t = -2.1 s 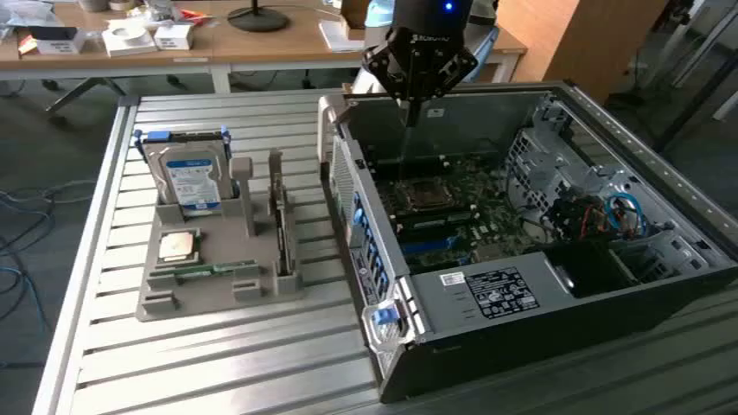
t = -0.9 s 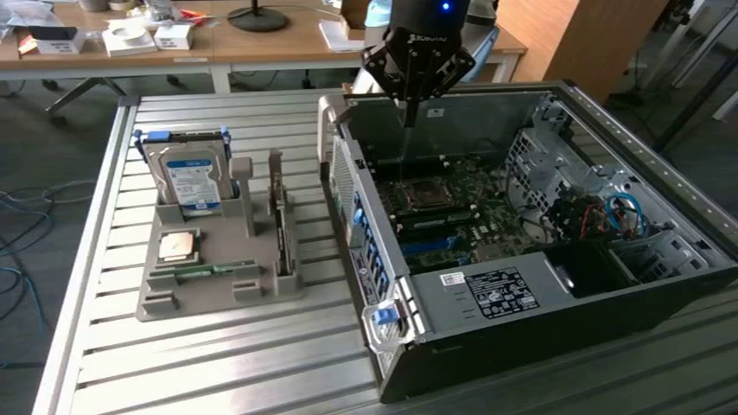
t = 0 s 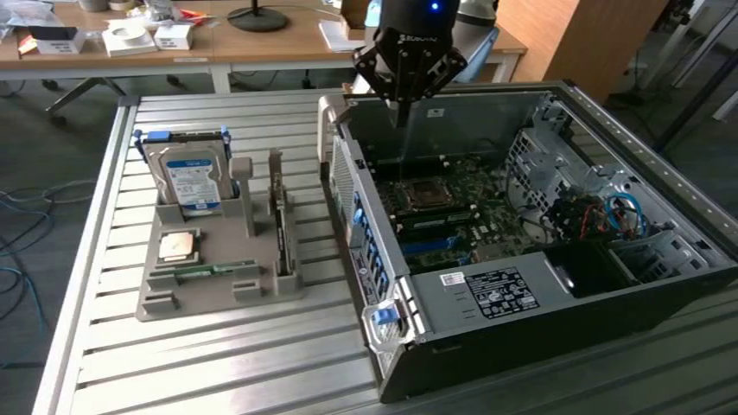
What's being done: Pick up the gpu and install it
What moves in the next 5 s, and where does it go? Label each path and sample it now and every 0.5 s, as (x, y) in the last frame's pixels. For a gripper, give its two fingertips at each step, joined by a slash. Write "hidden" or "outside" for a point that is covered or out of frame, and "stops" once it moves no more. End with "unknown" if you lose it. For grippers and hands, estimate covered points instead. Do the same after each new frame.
gripper: (398, 122)/(398, 122) (393, 123)/(392, 123) (388, 123)/(387, 123) (381, 124)/(381, 124) (374, 125)/(373, 125) (366, 125)/(366, 125) (359, 126)/(358, 126) (350, 127)/(349, 127) (341, 128)/(340, 128) (331, 129)/(331, 129) (322, 130)/(321, 130)

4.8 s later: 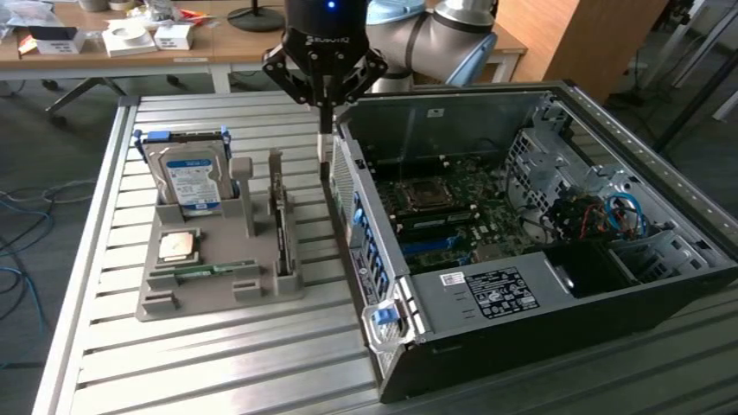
gripper: (326, 129)/(325, 129) (316, 130)/(316, 130) (311, 131)/(311, 131) (311, 131)/(311, 131) (309, 131)/(308, 131) (305, 132)/(304, 132) (300, 132)/(300, 132) (295, 133)/(294, 133) stops

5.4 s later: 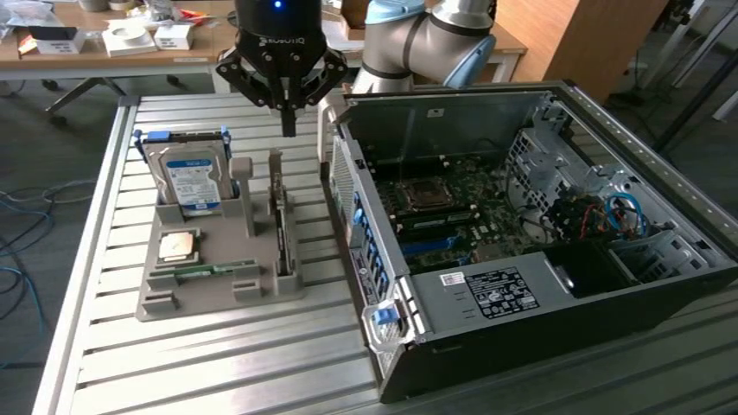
gripper: (289, 133)/(289, 133) (288, 133)/(287, 133) (283, 134)/(283, 134) (275, 135)/(275, 135) (268, 136)/(268, 136) (266, 136)/(265, 136) (266, 138)/(266, 138) (267, 143)/(266, 143) stops

